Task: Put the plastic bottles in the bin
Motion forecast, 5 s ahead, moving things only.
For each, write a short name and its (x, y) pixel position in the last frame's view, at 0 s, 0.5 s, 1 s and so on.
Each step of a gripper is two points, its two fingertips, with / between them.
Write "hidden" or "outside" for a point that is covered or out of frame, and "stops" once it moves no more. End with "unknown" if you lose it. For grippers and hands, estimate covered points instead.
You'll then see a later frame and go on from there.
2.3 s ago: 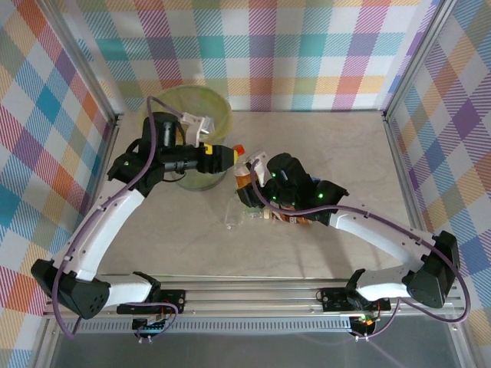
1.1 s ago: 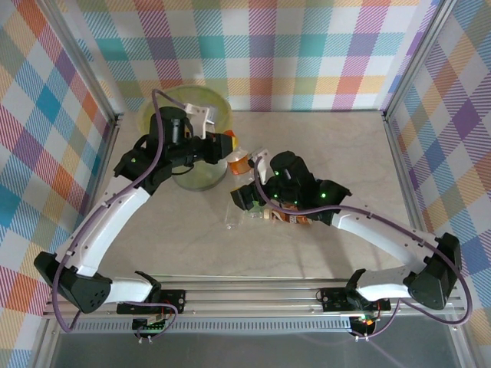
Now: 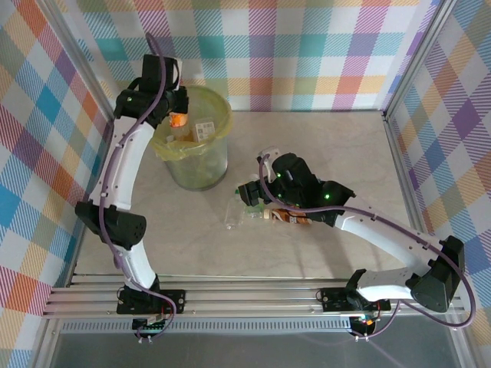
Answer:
orange-label bottle with orange cap: (179, 120) (177, 130) (176, 136) (176, 136) hidden (176, 136) stops
robot's left gripper: (171, 94)/(178, 95) (171, 111)/(186, 115) (170, 111)/(194, 115) (180, 116)/(205, 116) (203, 151)/(234, 155) (204, 186)/(234, 189) (215, 195)/(240, 197) (221, 204)/(243, 207) (220, 210)/(240, 212) (218, 211)/(237, 213) (217, 210)/(231, 212)
robot's right gripper: (243, 186)/(269, 173) (246, 185)/(274, 174) (249, 183)/(277, 173) (266, 172)/(296, 169) (295, 176)/(323, 182) (302, 181)/(331, 189) stops

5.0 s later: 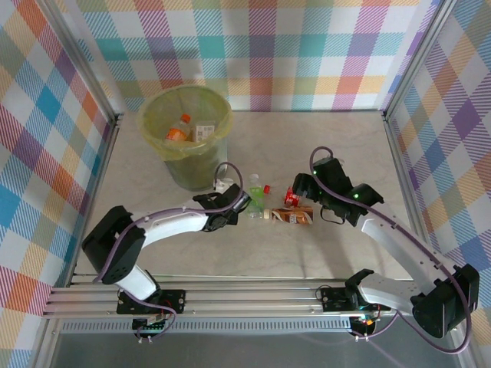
clear bottle with dark green neck band: hidden (232, 186) (226, 169) (214, 136) (203, 104) (187, 102) (183, 116) (186, 123) (191, 134) hidden (191, 136)
robot's left gripper: (216, 209)/(230, 211) (216, 199)/(231, 200) (235, 182)/(249, 185) (240, 148)/(255, 151) (196, 108)/(214, 109) (174, 113)/(190, 114) (173, 124)/(187, 126) (172, 125)/(189, 128) (169, 121)/(192, 124) (169, 116)/(194, 114) (204, 131)/(235, 133)

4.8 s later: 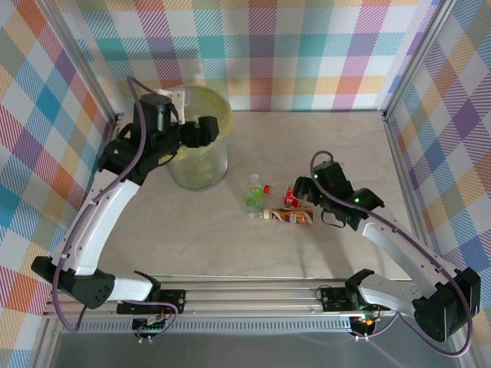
clear bottle with lime green label: (255, 198) (255, 198) (255, 198) (256, 198) (256, 198) (257, 197) (256, 196) (256, 185) (250, 134) (200, 104) (176, 108)
robot's left gripper: (187, 123)/(214, 123) (228, 143)/(258, 148) (242, 177)/(271, 184) (242, 192)/(269, 199) (241, 198)/(264, 203) (240, 198)/(261, 201) (241, 198)/(256, 200) (240, 194)/(253, 196) (244, 138)/(259, 142) (183, 103)/(197, 107) (164, 110)/(176, 116)

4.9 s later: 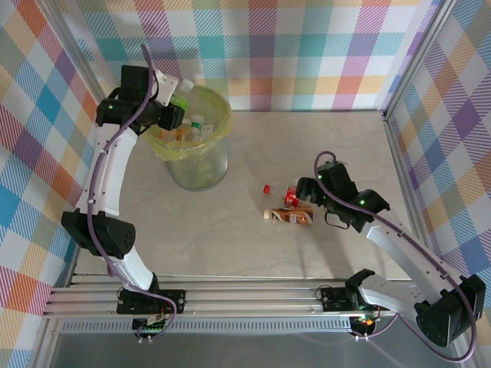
clear bottle with lime green label: (176, 106) (176, 124) stops
brown coffee bottle: (289, 215) (289, 215) (289, 215) (289, 215) (289, 215) (287, 214) (285, 212) (284, 215) (279, 218) (271, 200) (266, 172)
robot's left gripper: (165, 109)/(178, 114) (165, 114)/(184, 122) (155, 107)/(183, 117) (137, 98)/(170, 101) (167, 136)/(194, 134) (193, 175)/(219, 176) (192, 174)/(218, 174) (192, 174)/(218, 174) (185, 174)/(212, 171) (183, 174)/(210, 170) (205, 159)/(228, 158)
robot's right gripper: (304, 186)/(333, 193) (291, 194)/(319, 196) (282, 205)/(308, 202) (282, 212)/(307, 207) (284, 217)/(309, 210) (281, 219)/(305, 211) (277, 217)/(301, 208) (280, 226)/(302, 219) (277, 235)/(292, 229) (270, 223)/(281, 217) (262, 191)/(273, 185)

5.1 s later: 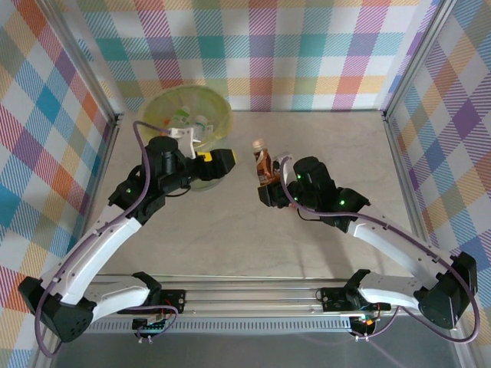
brown coffee bottle: (265, 169) (264, 169) (263, 169) (259, 167) (241, 153) (211, 120) (189, 101) (191, 108) (200, 118) (206, 125) (206, 125)
robot's left gripper: (213, 156)/(234, 154) (237, 148)/(253, 146) (252, 149)/(263, 148) (254, 148)/(260, 148) (231, 131)/(239, 132) (185, 88)/(195, 88) (161, 77)/(170, 73) (170, 92)/(177, 86) (167, 105)/(183, 92) (153, 108)/(177, 89) (160, 125)/(182, 111)
robot's right gripper: (259, 189)/(271, 183) (255, 189)/(266, 183) (252, 188)/(263, 182) (250, 189)/(265, 181) (254, 186)/(277, 174) (269, 176)/(296, 168) (274, 177)/(303, 171) (283, 173)/(312, 171) (289, 176)/(316, 178) (292, 182)/(319, 185) (290, 187)/(316, 188)

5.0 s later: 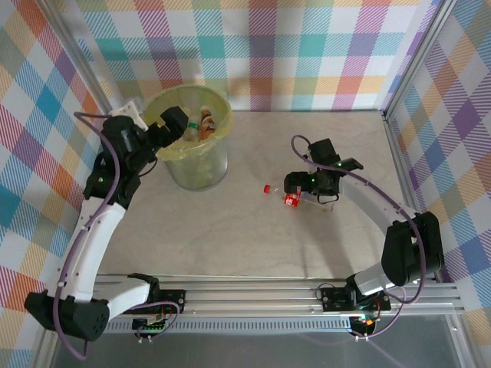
clear bottle with red label and cap: (298, 199) (298, 199) (298, 200) (290, 202) (285, 205) (285, 207) (282, 209) (277, 211) (270, 192) (261, 180) (253, 179)
robot's left gripper: (160, 125)/(182, 111) (167, 139)/(187, 127) (168, 141)/(188, 129) (171, 141)/(191, 129) (172, 142)/(192, 130) (174, 142)/(195, 131) (175, 143)/(195, 132) (173, 146)/(194, 134) (160, 138)/(185, 126) (206, 133)/(224, 126) (232, 136)/(247, 134)
robot's right gripper: (290, 187)/(316, 189) (288, 192)/(314, 192) (286, 196)/(311, 196) (279, 199)/(302, 200) (265, 202)/(288, 201) (273, 205)/(296, 197) (275, 221)/(295, 212) (275, 227)/(287, 222) (268, 210)/(277, 206) (256, 194)/(264, 189) (249, 197)/(257, 191)

